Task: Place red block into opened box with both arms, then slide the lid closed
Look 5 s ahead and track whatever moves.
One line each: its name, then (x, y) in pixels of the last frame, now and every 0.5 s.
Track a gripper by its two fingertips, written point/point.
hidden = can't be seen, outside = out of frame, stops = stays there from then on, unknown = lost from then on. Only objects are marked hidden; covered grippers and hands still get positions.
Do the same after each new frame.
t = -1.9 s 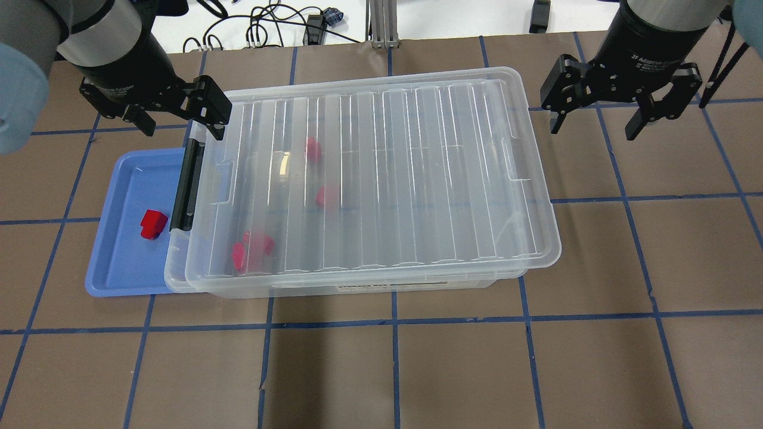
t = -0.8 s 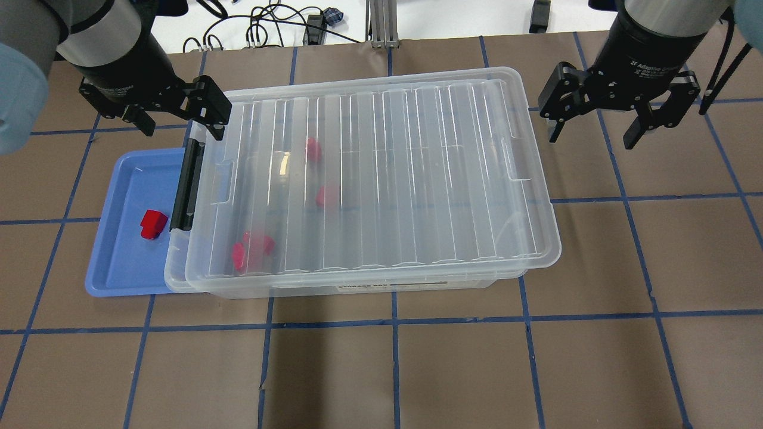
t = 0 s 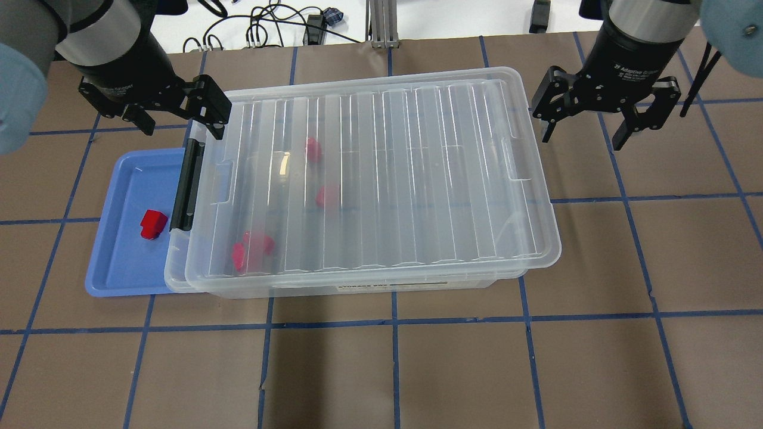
clear plastic lid: (368, 176) (368, 176) (368, 176) (368, 176) (370, 176) (383, 176) (407, 176) (437, 174) (459, 171) (479, 170) (487, 169)
robot's left gripper: (155, 130)/(219, 133) (155, 130)/(219, 133) (154, 129)/(218, 133) (154, 130)/(218, 133) (154, 130)/(218, 134) (154, 130)/(218, 133) (154, 130)/(218, 133) (157, 124)/(221, 128) (134, 131)/(199, 132) (87, 152)/(147, 147) (103, 176)/(149, 172)
robot's right gripper: (547, 139)/(612, 146) (534, 136)/(592, 142) (527, 140)/(581, 145) (521, 150)/(573, 155) (524, 153)/(575, 157) (539, 151)/(591, 155) (562, 149)/(615, 152) (596, 146)/(649, 147) (615, 142)/(670, 140) (637, 142)/(692, 139) (646, 141)/(701, 136)

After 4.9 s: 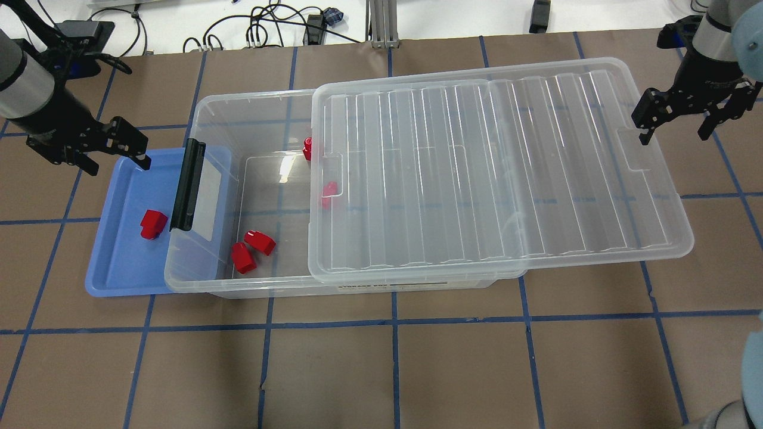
red block: (153, 224) (153, 224) (153, 224) (153, 224) (153, 224) (150, 221) (140, 209) (152, 177) (183, 144) (225, 160) (258, 178)
robot's left gripper: (98, 171)/(147, 165) (112, 191)/(153, 190) (120, 210)/(157, 211) (125, 220)/(161, 221) (134, 223)/(164, 224) (139, 224)/(163, 224) (139, 217)/(153, 217) (122, 171)/(138, 171) (182, 139)/(201, 139) (241, 152)/(259, 153) (253, 176)/(270, 175)
robot's right gripper: (645, 141)/(700, 136) (650, 141)/(705, 136) (654, 132)/(711, 126) (661, 114)/(724, 106) (651, 116)/(714, 107) stops

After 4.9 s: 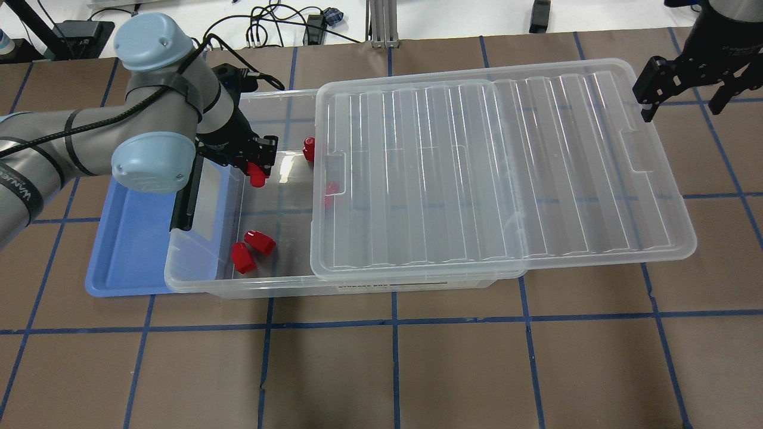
red block: (256, 173) (264, 191) (277, 219) stops
robot's left gripper: (251, 171)/(267, 171) (260, 192)/(276, 190) (259, 206)/(280, 203) (242, 184)/(285, 179) (219, 150)/(269, 144) (182, 115)/(243, 110) (170, 119)/(233, 116) (169, 123)/(232, 120) (163, 119)/(228, 117) stops
robot's right gripper: (647, 117)/(710, 110) (647, 117)/(710, 110) (647, 117)/(710, 109) (647, 117)/(710, 110) (646, 116)/(709, 109) (647, 117)/(708, 110) (668, 115)/(727, 110) (674, 127)/(730, 122) (669, 141)/(724, 137) (666, 143)/(721, 139) (657, 146)/(712, 141)

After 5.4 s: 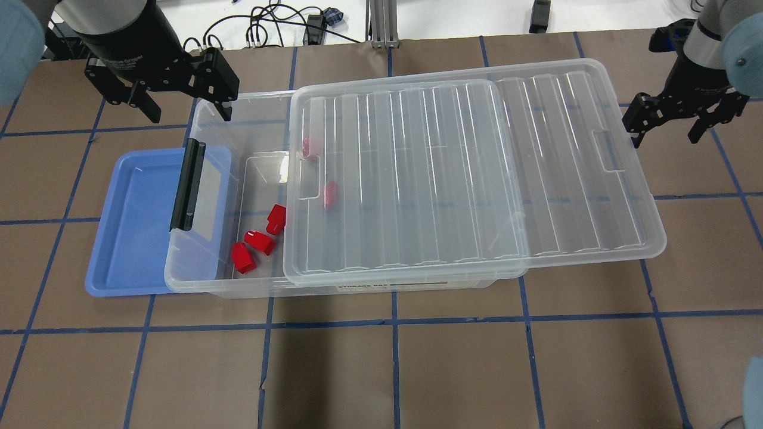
clear plastic lid: (463, 172) (422, 175) (389, 177) (372, 178) (363, 178) stops
robot's right gripper: (636, 143)/(690, 139) (594, 141)/(648, 138) (552, 143)/(605, 143) (543, 143)/(595, 144) (535, 144)/(587, 144) (543, 117)/(598, 117) (556, 125)/(619, 127) (539, 138)/(602, 144) (545, 147)/(611, 154) stops

